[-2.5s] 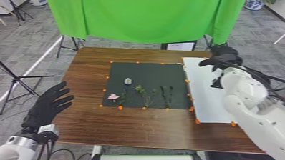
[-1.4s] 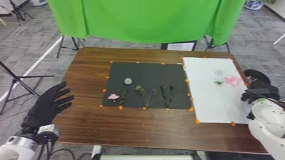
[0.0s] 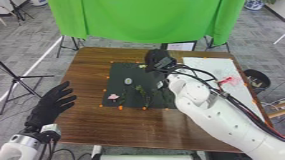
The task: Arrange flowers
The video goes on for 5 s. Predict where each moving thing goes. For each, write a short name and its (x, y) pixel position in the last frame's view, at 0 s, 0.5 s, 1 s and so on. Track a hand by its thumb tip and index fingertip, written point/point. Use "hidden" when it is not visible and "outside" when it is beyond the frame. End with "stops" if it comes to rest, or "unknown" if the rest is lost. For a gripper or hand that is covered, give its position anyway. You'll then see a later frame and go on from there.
small yellow flower: (142, 66) (136, 78) (136, 80) (138, 79) (138, 79) (137, 85) stops
right hand: (146, 70)/(146, 65) (139, 81)/(138, 76) (139, 83)/(138, 78) (142, 81)/(140, 76) (142, 81)/(140, 76) (143, 82)/(141, 74) (172, 61)/(175, 41) (207, 75)/(216, 62) (211, 83)/(221, 74) (214, 86)/(219, 79) (194, 85)/(196, 79)

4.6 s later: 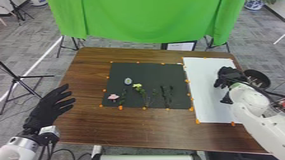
pale blue rose: hidden hidden (151, 80) (150, 81) (149, 85) (148, 89) stops
large pink flower: hidden hidden (232, 80) (232, 80) (232, 80) (232, 80) (232, 80) (232, 80) (229, 80) (221, 76) (172, 70)
right hand: (215, 86)/(219, 80) (188, 85)/(190, 79) (161, 84)/(162, 77) (149, 85)/(149, 78) (147, 86)/(148, 79) (145, 85)/(149, 78) (188, 77)/(199, 65) (222, 81)/(234, 71) (224, 85)/(231, 79) (221, 80)/(225, 75) (174, 74)/(176, 68)

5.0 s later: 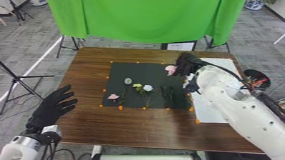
large pink flower: (172, 70) (166, 80) stops
gray-white flower: hidden (219, 72) hidden hidden hidden hidden hidden (195, 76) (189, 82) (181, 90) (179, 93)
right hand: (174, 74)/(176, 68) (169, 84)/(170, 76) (169, 82)/(171, 74) (178, 72)/(183, 60) (195, 68)/(200, 56) (214, 75)/(214, 69) (216, 78)/(216, 72) (203, 80)/(203, 74) (190, 86)/(190, 80) (185, 91)/(185, 85) (196, 81)/(198, 76)

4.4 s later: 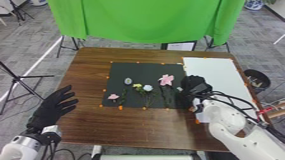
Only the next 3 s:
gray-white flower: (181, 90) (179, 92) (178, 95) stops
left hand: (76, 107)/(78, 101) (73, 104)/(75, 98) (71, 102)/(72, 94) (71, 100)/(72, 92) (75, 98)/(75, 90) (78, 96)/(77, 88) (81, 95)/(79, 87)
right hand: (183, 93)/(182, 87) (194, 83)/(195, 78) (204, 74)/(208, 68) (210, 70)/(214, 64) (207, 75)/(210, 68) (204, 80)/(206, 72) (203, 83)/(204, 75)

